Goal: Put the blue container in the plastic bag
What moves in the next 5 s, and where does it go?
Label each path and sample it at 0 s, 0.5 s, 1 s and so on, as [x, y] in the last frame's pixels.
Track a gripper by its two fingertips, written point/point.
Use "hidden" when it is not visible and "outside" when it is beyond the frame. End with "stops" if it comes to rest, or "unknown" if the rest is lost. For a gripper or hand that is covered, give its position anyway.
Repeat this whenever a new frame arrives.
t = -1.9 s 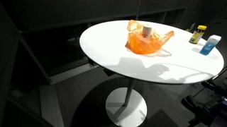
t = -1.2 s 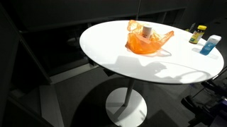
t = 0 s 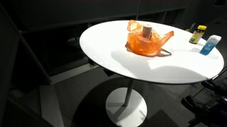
blue container with white cap: [210, 45] [210, 45] [210, 45] [210, 45] [210, 45] [210, 45] [210, 45] [210, 45] [209, 42] [206, 35] [200, 24]
robot gripper: [217, 6]/[226, 6] [213, 15]/[223, 15] [210, 19]/[221, 19] [207, 25]/[218, 25] [207, 33]/[218, 32] [211, 39]/[219, 37] [213, 42]/[220, 38] [211, 43]/[217, 40] [209, 42]/[213, 40] [206, 34]/[209, 33] [200, 23]/[204, 22]

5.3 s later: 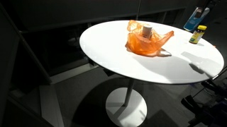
blue container with white cap: [196, 19] [195, 19] [187, 16] [174, 18] [164, 23] [159, 28] [159, 33] [159, 37] [160, 40] [160, 41] [161, 42]
robot gripper: [198, 18]/[201, 18] [196, 18]/[200, 17] [188, 15]/[192, 15] [176, 17]/[180, 17] [166, 23]/[169, 23] [161, 29]/[165, 28] [160, 33]/[164, 32] [160, 36]/[165, 33] [163, 33]/[171, 28] [172, 25]/[181, 20] [178, 21]/[187, 16]

